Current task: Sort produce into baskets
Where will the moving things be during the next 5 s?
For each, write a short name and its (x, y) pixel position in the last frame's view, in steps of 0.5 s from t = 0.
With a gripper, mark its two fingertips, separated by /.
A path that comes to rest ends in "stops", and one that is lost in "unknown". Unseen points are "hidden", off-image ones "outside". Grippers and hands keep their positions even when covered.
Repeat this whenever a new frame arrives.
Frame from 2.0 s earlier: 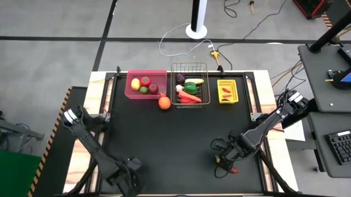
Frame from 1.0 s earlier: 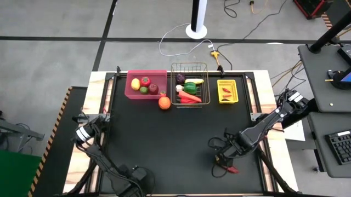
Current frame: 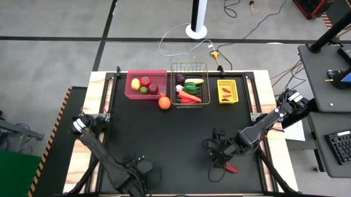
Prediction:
small green vegetable: hidden (157, 146) (165, 143) (173, 148) (174, 146) (175, 145) (175, 146) (175, 145) (176, 142) (189, 104) hidden
left gripper: (145, 173)/(143, 177) (157, 144)/(157, 149) (164, 141)/(165, 145) (173, 146)/(173, 151) (174, 144)/(174, 149) (175, 143)/(174, 149) (175, 144)/(174, 149) (175, 143)/(174, 149) (173, 140)/(172, 150) (166, 132)/(166, 144) (165, 127)/(166, 138)
right gripper: (206, 146)/(208, 161) (191, 139)/(193, 157) (185, 138)/(187, 155) (183, 137)/(185, 154) (181, 138)/(182, 153) (177, 140)/(177, 153) (174, 143)/(175, 152) (174, 143)/(175, 148) (175, 140)/(176, 145) (190, 102)/(188, 107) (214, 85)/(214, 90)

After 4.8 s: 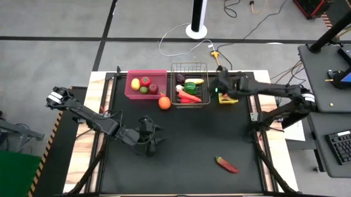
dark red chili pepper: (227, 165) (227, 165) (227, 165) (227, 165) (227, 165) (227, 165) hidden hidden hidden (191, 106) (185, 85)
left gripper: (165, 129)/(166, 139) (165, 125)/(166, 136) (165, 124)/(167, 135) (165, 125)/(167, 135) (166, 125)/(168, 136) (168, 125)/(170, 137) (168, 125)/(171, 137) (169, 125)/(171, 137) (170, 134)/(170, 145) (171, 142)/(170, 153) (171, 145)/(171, 157)
right gripper: (211, 84)/(211, 89) (219, 86)/(218, 91) (223, 86)/(222, 93) (219, 89)/(218, 103) (218, 121)/(218, 137) (224, 153)/(222, 166) (229, 160)/(223, 169) (227, 161)/(223, 166) (208, 133)/(206, 138) (192, 104)/(191, 110) (185, 83)/(186, 88)

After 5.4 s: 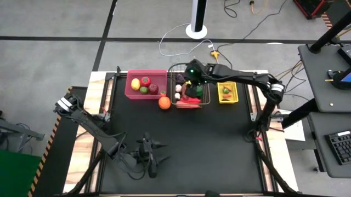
left gripper: (169, 145)/(171, 156) (167, 140)/(171, 152) (163, 111)/(165, 124) (164, 103)/(165, 118) (164, 99)/(166, 114) (163, 99)/(166, 113) (163, 100)/(165, 114) (164, 100)/(167, 113) (164, 102)/(167, 115) stops
right gripper: (183, 89)/(189, 91) (188, 86)/(192, 97) (201, 109)/(203, 123) (197, 115)/(199, 129) (196, 117)/(198, 131) stops

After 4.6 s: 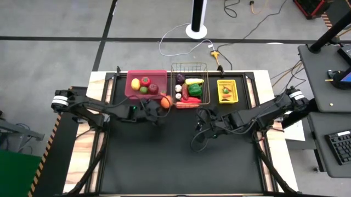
orange: (167, 102) (167, 103) (168, 103) (169, 104) (169, 104) (168, 104) (162, 95) (153, 83) (153, 74) (156, 76) (158, 79)
left gripper: (164, 105)/(167, 117) (165, 103)/(168, 115) (165, 102)/(169, 114) (166, 100)/(170, 113) (166, 100)/(170, 112) (166, 100)/(170, 110) (160, 91)/(164, 101) (152, 79)/(156, 90) (152, 70)/(156, 82) (155, 72)/(158, 83) (158, 77)/(159, 89)

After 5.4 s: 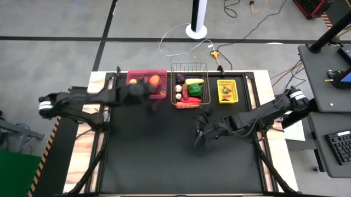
left gripper: (154, 86)/(157, 102) (142, 102)/(145, 116) (136, 94)/(139, 107) (132, 98)/(135, 109) (132, 99)/(137, 109) stops
right gripper: (195, 119)/(196, 133) (196, 117)/(198, 130) (206, 112)/(207, 125) (217, 109)/(216, 120) (223, 108)/(222, 118) (228, 106)/(228, 116) (233, 108)/(233, 120) (232, 105)/(231, 116) (230, 105)/(229, 114) stops

